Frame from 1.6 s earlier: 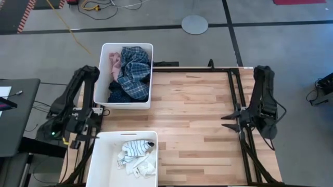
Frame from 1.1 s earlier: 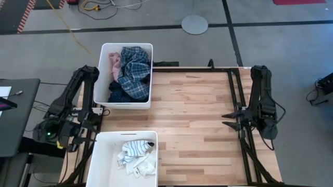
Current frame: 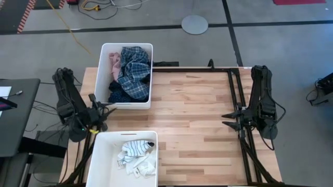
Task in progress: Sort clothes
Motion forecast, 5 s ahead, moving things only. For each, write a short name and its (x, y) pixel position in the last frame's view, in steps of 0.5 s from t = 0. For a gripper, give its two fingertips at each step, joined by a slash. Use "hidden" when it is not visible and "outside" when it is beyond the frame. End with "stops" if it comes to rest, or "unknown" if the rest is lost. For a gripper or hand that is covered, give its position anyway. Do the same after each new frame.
robot's left gripper: (116, 104)/(117, 108) (118, 100)/(120, 104) (124, 104)/(126, 107) (122, 106)/(124, 110) (116, 102)/(118, 106) (111, 111)/(111, 116) (109, 114)/(108, 118) (87, 143)/(83, 148) (103, 150)/(101, 154) (105, 140)/(103, 144) (112, 120)/(111, 124)

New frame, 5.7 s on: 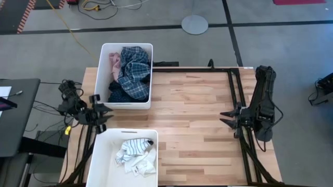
robot's left gripper: (113, 112)/(114, 116) (109, 108)/(111, 113) (118, 108)/(120, 111) (124, 118)/(124, 120) (122, 114)/(123, 118) (124, 115)/(124, 119) stops
robot's right gripper: (220, 119)/(221, 114) (218, 120)/(219, 115) (218, 120)/(219, 114) (218, 120)/(219, 114) (218, 120)/(219, 114) (218, 119)/(219, 114) (221, 122)/(221, 116) (219, 121)/(220, 117) (221, 124)/(220, 120) (226, 137)/(223, 133) (217, 133)/(215, 128)

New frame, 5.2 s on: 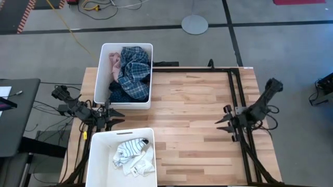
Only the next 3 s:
robot's right gripper: (216, 129)/(215, 124) (213, 118)/(212, 114) stops

